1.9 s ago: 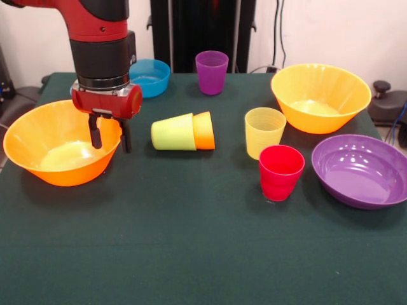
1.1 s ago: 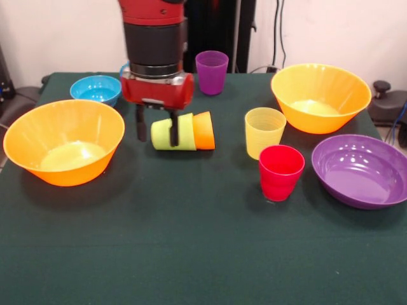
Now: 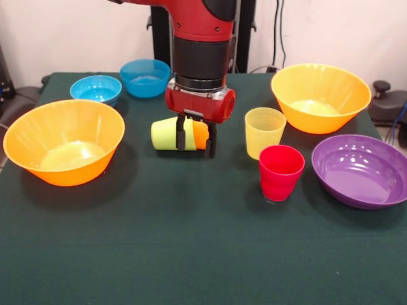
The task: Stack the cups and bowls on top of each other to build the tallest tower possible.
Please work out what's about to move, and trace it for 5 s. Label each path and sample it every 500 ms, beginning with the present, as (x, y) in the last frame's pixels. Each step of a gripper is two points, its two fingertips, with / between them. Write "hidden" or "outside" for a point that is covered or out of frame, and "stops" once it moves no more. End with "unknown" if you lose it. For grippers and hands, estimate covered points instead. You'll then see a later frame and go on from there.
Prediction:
red cup: (280, 172) (280, 172) (280, 172) (280, 172) (280, 172) (280, 172) (280, 172) (280, 172) (280, 172) (279, 171) (273, 167)
gripper: (207, 158)/(186, 151) (212, 157)/(191, 150) (206, 156)/(186, 149) (203, 152)/(182, 145) (212, 150)/(192, 143) (235, 151)/(215, 142) (257, 150)/(237, 141) (267, 150)/(248, 141) (273, 155)/(255, 145) (266, 160)/(248, 150) (259, 162)/(242, 151)

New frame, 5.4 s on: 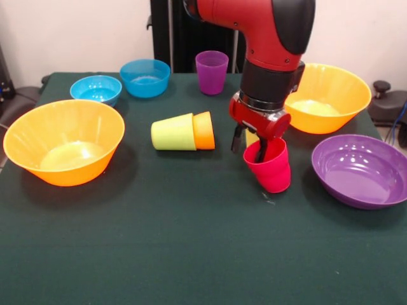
red cup: (268, 165) (268, 169) (268, 171) (272, 156) (283, 122) (289, 95) (289, 84) (256, 91) (186, 93) (141, 104) (142, 132)
gripper: (255, 168)/(239, 157) (250, 168)/(250, 167) (250, 169)/(250, 169) (253, 153)/(253, 153) (266, 110)/(266, 110) (270, 86)/(270, 86) (269, 81)/(269, 81) (228, 88)/(228, 88) (161, 90)/(161, 90) (126, 102)/(126, 102) (129, 135)/(129, 135)

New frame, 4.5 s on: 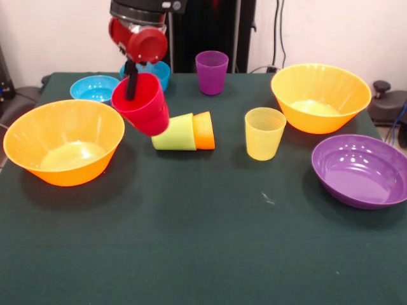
red cup: (141, 104) (142, 132) (154, 157) (165, 172) (147, 173) (117, 166) (87, 159) (65, 161) (52, 167) (48, 175) (78, 186)
gripper: (128, 97)/(128, 97) (128, 129)/(128, 129) (141, 154)/(141, 154) (152, 169)/(152, 169) (135, 172)/(135, 172) (101, 160)/(101, 160) (71, 150)/(71, 150) (52, 151)/(52, 151) (39, 157)/(39, 157) (31, 160)/(31, 160) (64, 170)/(64, 170)

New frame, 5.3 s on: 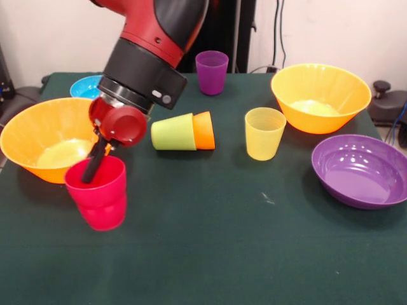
red cup: (97, 192) (112, 194) (130, 191) (135, 185) (136, 181) (129, 180) stops
gripper: (82, 178)/(82, 178) (98, 181)/(98, 181) (118, 180)/(118, 180) (133, 175)/(133, 175) (124, 170)/(124, 170) (113, 175)/(106, 160) (110, 175)/(102, 161) (107, 171)/(99, 157) (111, 146)/(105, 134) (133, 118)/(126, 107) (151, 116)/(143, 106)

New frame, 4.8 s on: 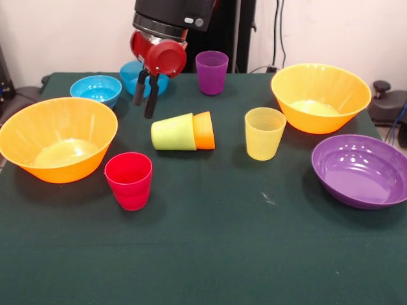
gripper: (144, 116)/(137, 106) (166, 115)/(156, 105) (190, 111)/(179, 102) (202, 102)/(191, 93) (201, 92)/(189, 83) (181, 79)/(169, 70) (142, 86)/(132, 76) (118, 109)/(107, 99) (112, 111)/(101, 102) (116, 109)/(104, 100) (126, 99)/(114, 91)

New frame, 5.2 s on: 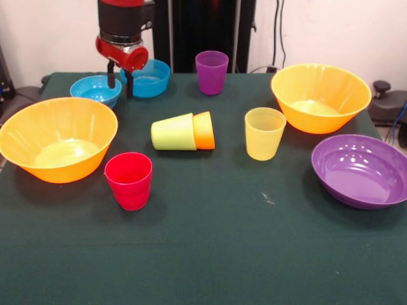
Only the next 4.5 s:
translucent blue bowl: (145, 78) (145, 78) (148, 76) (153, 71) stops
gripper: (129, 99)/(117, 91) (137, 100)/(125, 92) (149, 99)/(136, 92) (147, 93)/(134, 86) (129, 73)/(117, 65) (101, 42)/(91, 33) (106, 46)/(94, 37) (122, 60)/(108, 52) (131, 68)/(117, 60) (129, 84)/(116, 76)

